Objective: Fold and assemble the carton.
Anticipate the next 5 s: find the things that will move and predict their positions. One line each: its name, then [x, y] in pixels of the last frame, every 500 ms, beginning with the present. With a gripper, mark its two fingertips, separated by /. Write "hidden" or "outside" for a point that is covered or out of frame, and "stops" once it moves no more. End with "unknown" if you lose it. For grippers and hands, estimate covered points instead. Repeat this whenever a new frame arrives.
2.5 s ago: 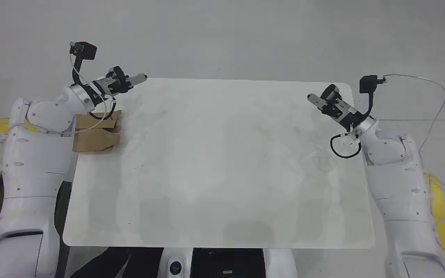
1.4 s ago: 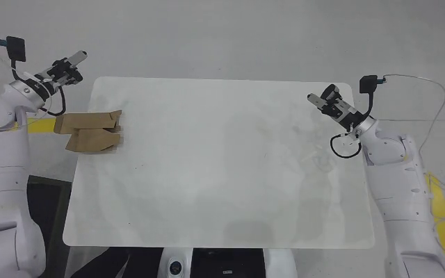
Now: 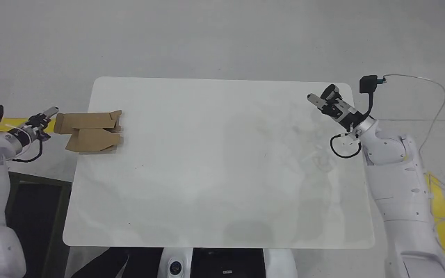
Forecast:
brown cardboard carton: [90, 131] [91, 121] [93, 111] [96, 99] [114, 80] [151, 92] [181, 119] [193, 136] [196, 141] [199, 146] [202, 150]
robot's left gripper: [43, 134]/[55, 108] [59, 134]/[66, 112] [67, 115]/[67, 115] [54, 77]/[54, 77] [78, 53]/[78, 53] [122, 60]/[122, 60] [166, 85]/[166, 85] [186, 98]/[186, 98] [191, 102]/[191, 102] [194, 105]/[194, 105] [197, 114]/[197, 114]
robot's right gripper: [308, 97]/[322, 88] [308, 97]/[322, 88] [308, 97]/[322, 88] [308, 97]/[322, 88] [308, 97]/[322, 88] [308, 97]/[322, 88] [302, 102]/[315, 91] [251, 126]/[249, 114] [241, 133]/[238, 122] [241, 133]/[238, 122] [229, 149]/[226, 137]

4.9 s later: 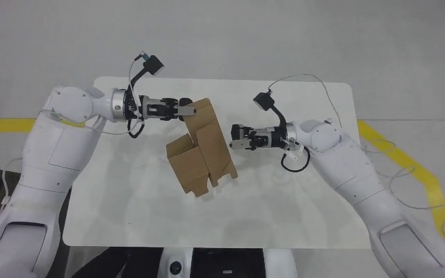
brown cardboard carton: [202, 149] [203, 154] [205, 159] [212, 147] [221, 131] [226, 126] [227, 124] [225, 124] [208, 139] [207, 163] [204, 174]
robot's left gripper: [196, 111]/[196, 111] [205, 122]/[205, 122] [206, 122]/[206, 122] [193, 104]/[193, 107] [189, 110]/[192, 109] [200, 124]/[206, 126] [210, 132]/[217, 135] [214, 133]/[214, 133] [190, 139]/[190, 139] [195, 166]/[196, 166] [194, 174]/[194, 174]
robot's right gripper: [233, 146]/[229, 134] [221, 153]/[217, 142] [206, 154]/[206, 154] [211, 142]/[211, 142] [226, 118]/[226, 118] [230, 116]/[230, 116] [231, 115]/[231, 115] [234, 116]/[231, 116] [248, 131]/[241, 124] [245, 143]/[242, 135] [234, 162]/[232, 152]

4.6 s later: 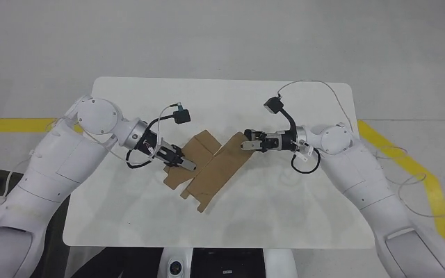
brown cardboard carton: [207, 168] [204, 175] [202, 173] [202, 166] [202, 158] [214, 134] [215, 127] [216, 129] [215, 129] stops
robot's left gripper: [195, 168]/[195, 168] [194, 174]/[194, 175] [193, 172]/[193, 172] [192, 169]/[192, 169] [182, 140]/[183, 142] [180, 122]/[182, 111] [184, 121]/[182, 101] [184, 118]/[177, 97] [186, 120]/[185, 102] [189, 122]/[191, 108] [192, 123]/[194, 118]
robot's right gripper: [243, 147]/[241, 139] [233, 165]/[231, 155] [231, 169]/[230, 161] [226, 167]/[226, 167] [228, 156]/[228, 156] [236, 136]/[236, 136] [237, 131]/[237, 131] [235, 134]/[235, 134] stops

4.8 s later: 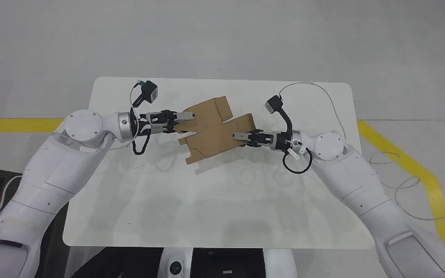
brown cardboard carton: [213, 130] [213, 132] [212, 134] [210, 150] [208, 157] [214, 153] stops
robot's left gripper: [190, 123]/[193, 114] [191, 121]/[192, 120] [192, 120]/[192, 120] [197, 141]/[197, 141] [199, 149]/[199, 149] [198, 147]/[198, 147] [198, 147]/[199, 147] [199, 148]/[200, 148] [195, 145]/[196, 144] [197, 145]/[187, 140] [202, 145]/[199, 143]
robot's right gripper: [233, 135]/[233, 135] [233, 136]/[233, 136] [243, 134]/[245, 133] [245, 154]/[235, 143] [232, 155]/[222, 146] [227, 149]/[217, 146] [219, 151]/[215, 149] [213, 151]/[213, 151] [213, 150]/[213, 150] [209, 150]/[209, 150] [204, 150]/[204, 150]

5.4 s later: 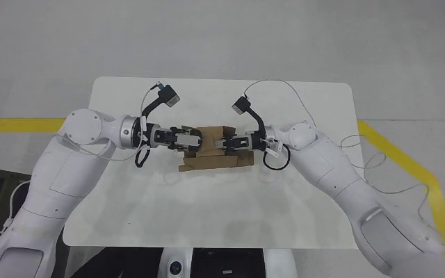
brown cardboard carton: [214, 149] [217, 155] [215, 155] [212, 155] [215, 146] [220, 133] [218, 126] [216, 123] [221, 124] [228, 128] [236, 131]
robot's left gripper: [201, 142]/[198, 140] [188, 135]/[189, 131] [192, 135]/[192, 132] [191, 135]/[193, 132] [188, 130]/[192, 128] [195, 138]/[200, 138] [201, 146]/[205, 147] [202, 145]/[206, 146] [201, 144]/[205, 144] [194, 140]/[198, 136] [176, 127]/[177, 118]
robot's right gripper: [207, 145]/[207, 145] [209, 153]/[209, 153] [199, 165]/[199, 165] [196, 163]/[196, 163] [211, 142]/[211, 142] [216, 127]/[216, 127] [213, 123]/[213, 123] [206, 129]/[206, 129] [207, 128]/[207, 128] [209, 138]/[209, 138] [230, 132]/[230, 132]

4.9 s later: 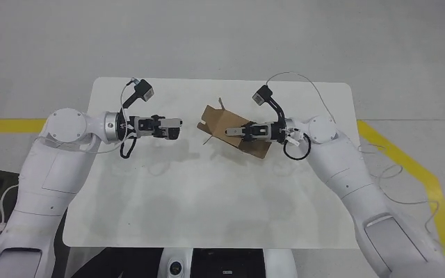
brown cardboard carton: [234, 131] [238, 132] [238, 132] [252, 136] [249, 140] [243, 145] [236, 150] [232, 150] [238, 140] [244, 134] [241, 136]
robot's left gripper: [178, 130]/[179, 121] [174, 124]/[174, 114] [173, 126]/[172, 113] [170, 134]/[168, 120] [186, 140]/[193, 133] [193, 146]/[205, 143] [196, 147]/[209, 146] [199, 151]/[212, 151] [194, 148]/[207, 146] [196, 155]/[210, 157] [192, 145]/[205, 140]
robot's right gripper: [225, 133]/[225, 133] [231, 131]/[231, 132] [230, 132]/[230, 132] [243, 137]/[243, 137] [244, 144]/[244, 144] [239, 147]/[239, 147] [228, 155]/[227, 155] [222, 157]/[222, 157] [231, 142]/[231, 142] [234, 132]/[234, 132] [228, 143]/[228, 143]

